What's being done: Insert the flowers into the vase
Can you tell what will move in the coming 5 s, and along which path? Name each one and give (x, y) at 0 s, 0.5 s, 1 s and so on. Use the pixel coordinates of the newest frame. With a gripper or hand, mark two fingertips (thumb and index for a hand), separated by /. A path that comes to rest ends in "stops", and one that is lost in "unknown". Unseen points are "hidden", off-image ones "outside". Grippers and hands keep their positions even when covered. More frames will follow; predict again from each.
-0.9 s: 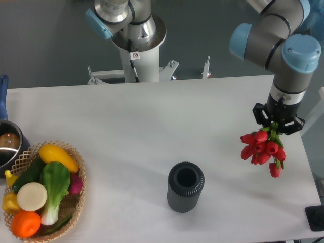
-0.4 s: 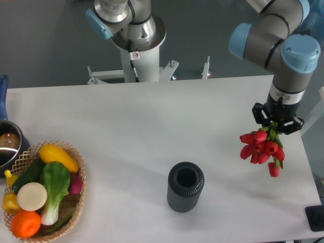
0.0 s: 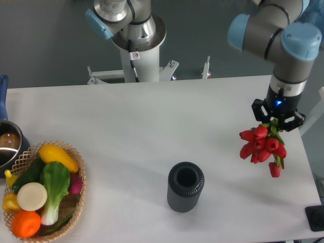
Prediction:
red tulip bouquet: (264, 146) (267, 146) (259, 144) (236, 137) (219, 140) (213, 151) (215, 161) (217, 168) (207, 170) (200, 172) (192, 174)
gripper: (271, 132)/(271, 132) (269, 137)/(269, 137) (251, 146)/(251, 146) (226, 147)/(226, 147) (206, 151)/(206, 151) (200, 164)/(200, 164) (202, 171)/(202, 171) (204, 176)/(203, 176) (197, 178)/(196, 176) (199, 183)/(184, 168) (213, 184)/(186, 160)

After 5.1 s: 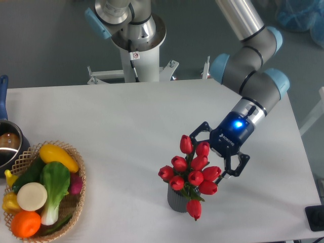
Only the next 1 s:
red tulip bouquet: (191, 174) (191, 174) (158, 127)
dark gray ribbed vase: (185, 187) (185, 187) (156, 148)
human hand: outside (162, 216)/(205, 210) (141, 165)/(175, 157)
gripper: (214, 183)/(187, 160) (240, 167)/(208, 149) (271, 153)/(237, 140)

